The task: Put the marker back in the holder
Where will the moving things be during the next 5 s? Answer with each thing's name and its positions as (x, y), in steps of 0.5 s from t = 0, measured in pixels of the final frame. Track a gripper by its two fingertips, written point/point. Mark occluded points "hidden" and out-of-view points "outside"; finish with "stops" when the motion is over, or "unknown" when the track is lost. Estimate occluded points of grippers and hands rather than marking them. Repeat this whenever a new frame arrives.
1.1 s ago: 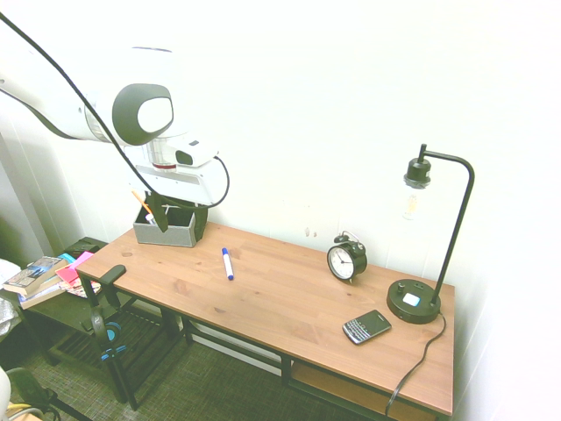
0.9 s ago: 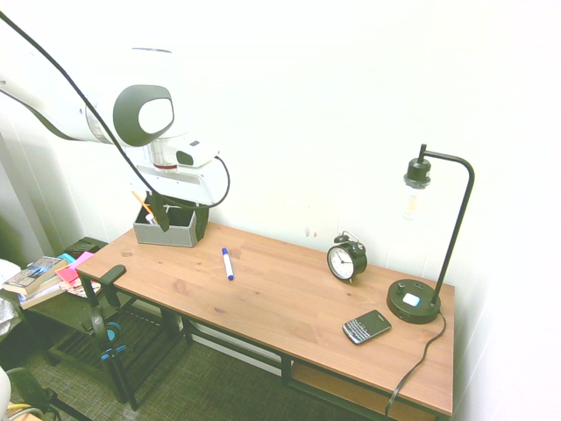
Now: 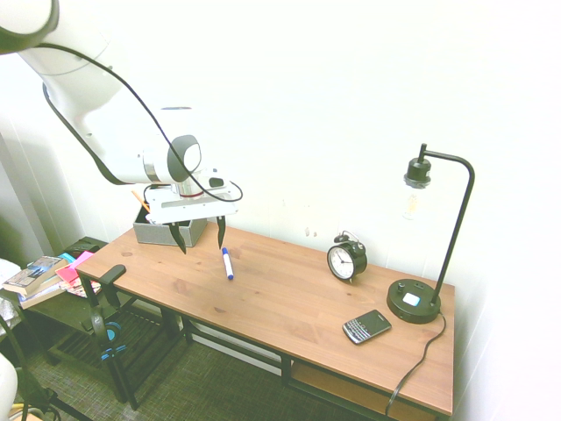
white marker with blue cap: (228, 264) (228, 264) (228, 264) (226, 264) (224, 265) (221, 264) (210, 248) (179, 201) (178, 198) (182, 200) (184, 207)
gripper: (219, 245)/(187, 250) (225, 248)/(196, 253) (229, 251)/(201, 255) (231, 252)/(204, 256) (229, 251)/(212, 253) (223, 253)/(219, 254) (219, 237)/(216, 237) (182, 183)/(180, 183) (186, 183)/(184, 183) stops

